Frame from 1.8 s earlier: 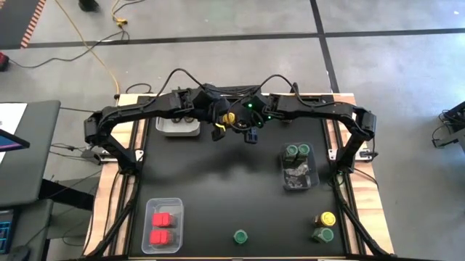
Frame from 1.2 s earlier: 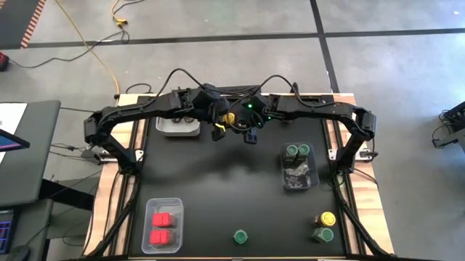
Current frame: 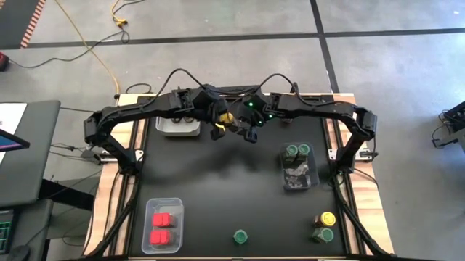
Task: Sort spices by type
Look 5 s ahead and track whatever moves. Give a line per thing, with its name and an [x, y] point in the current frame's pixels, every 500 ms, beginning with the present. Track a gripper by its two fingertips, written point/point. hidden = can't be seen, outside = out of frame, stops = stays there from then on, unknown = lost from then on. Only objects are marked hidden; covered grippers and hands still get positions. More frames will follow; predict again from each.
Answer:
yellow-capped spice jar: [230, 122] [203, 119] [177, 119] [173, 121] stops
robot's left gripper: [228, 114]/[230, 124] [202, 107]/[206, 118] [173, 111]/[178, 120] [165, 114]/[170, 122] [169, 115]/[174, 123] [170, 115]/[175, 123] [170, 115]/[175, 123] [171, 115]/[176, 123] [171, 115]/[177, 124] [170, 112]/[176, 121] [165, 104]/[172, 114]

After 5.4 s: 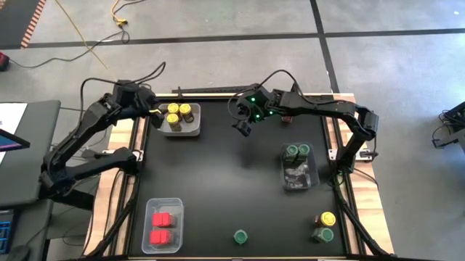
robot's left gripper: [159, 102]/[168, 111] [158, 109]/[167, 116] [167, 126]/[172, 133] [179, 143]/[180, 155] [179, 145]/[179, 157] [179, 145]/[179, 157] [177, 148]/[177, 160] stops
robot's right gripper: [231, 125]/[238, 113] [232, 124]/[240, 111] [237, 137]/[243, 122] [227, 177]/[225, 158] [242, 210]/[237, 188] [244, 226]/[238, 204] [241, 236]/[234, 215] [240, 236]/[234, 214] [247, 244]/[236, 224] [243, 248]/[233, 228] [244, 250]/[233, 232]

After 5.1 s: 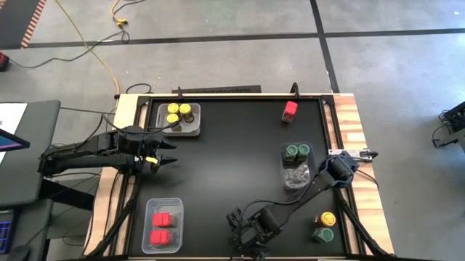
green-capped spice jar: [240, 237] hidden hidden hidden hidden hidden [305, 166] stops
robot's right gripper: [244, 251]/[232, 232] [242, 248]/[233, 234] [241, 246]/[235, 235] [261, 210]/[257, 197] [285, 182]/[285, 170] [300, 178]/[300, 167] [305, 178]/[304, 168] [302, 174]/[303, 164] stops

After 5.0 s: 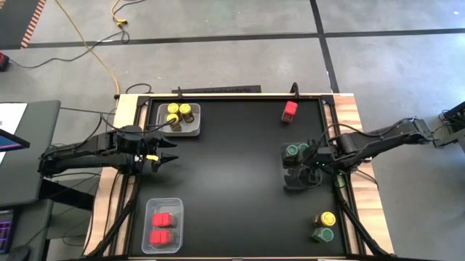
robot's left gripper: [177, 146]/[178, 157] [177, 147]/[178, 158] [176, 147]/[177, 158] [176, 148]/[177, 159] [176, 148]/[177, 159] [176, 148]/[177, 159] [176, 148]/[177, 158] [177, 147]/[178, 158] [177, 135]/[180, 147] [182, 134]/[184, 147] [192, 135]/[194, 148]
robot's right gripper: [300, 173]/[301, 161] [308, 167]/[309, 156] [318, 166]/[321, 157] [320, 167]/[320, 166] [317, 171]/[317, 171] [314, 168]/[314, 168] [313, 167]/[313, 167] [319, 163]/[320, 163] [321, 163]/[321, 162] [319, 163]/[319, 163] [320, 158]/[320, 158]

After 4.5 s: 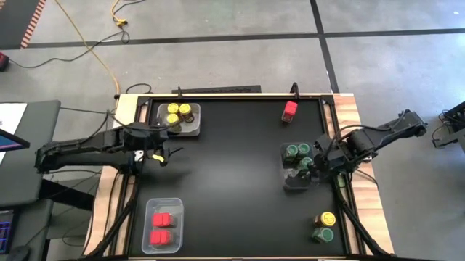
robot's left gripper: [182, 134]/[184, 147] [192, 135]/[194, 148] [198, 135]/[200, 148] [201, 132]/[203, 145] stops
robot's right gripper: [319, 163]/[319, 163] [320, 158]/[320, 158] [316, 167]/[316, 167] [315, 179]/[317, 179] [311, 181]/[314, 180] [308, 182]/[317, 179] [312, 190]/[327, 188] [316, 211]/[331, 210] [319, 218]/[334, 215] stops

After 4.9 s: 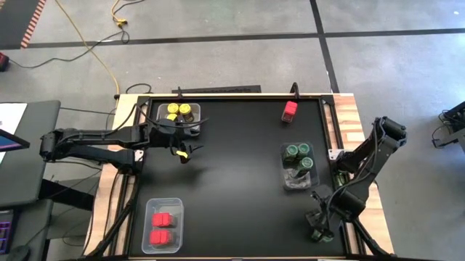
yellow-capped spice jar: hidden hidden hidden hidden hidden hidden hidden [277, 184] [257, 167] [237, 149] [232, 149]
robot's left gripper: [201, 133]/[203, 145] [201, 133]/[203, 145] [200, 133]/[204, 145] [200, 133]/[204, 145] [200, 133]/[204, 145] [200, 133]/[203, 145] [200, 133]/[203, 145] [200, 132]/[204, 144] [198, 123]/[203, 135] [193, 127]/[199, 136] [193, 126]/[199, 137]
robot's right gripper: [320, 220]/[334, 214] [320, 220]/[333, 213] [319, 221]/[334, 213] [318, 223]/[335, 215] [322, 228]/[339, 219] [323, 226]/[335, 220] [316, 220]/[327, 214] [276, 181]/[284, 173] [251, 144]/[255, 135] [236, 146]/[238, 136] [234, 153]/[234, 142]

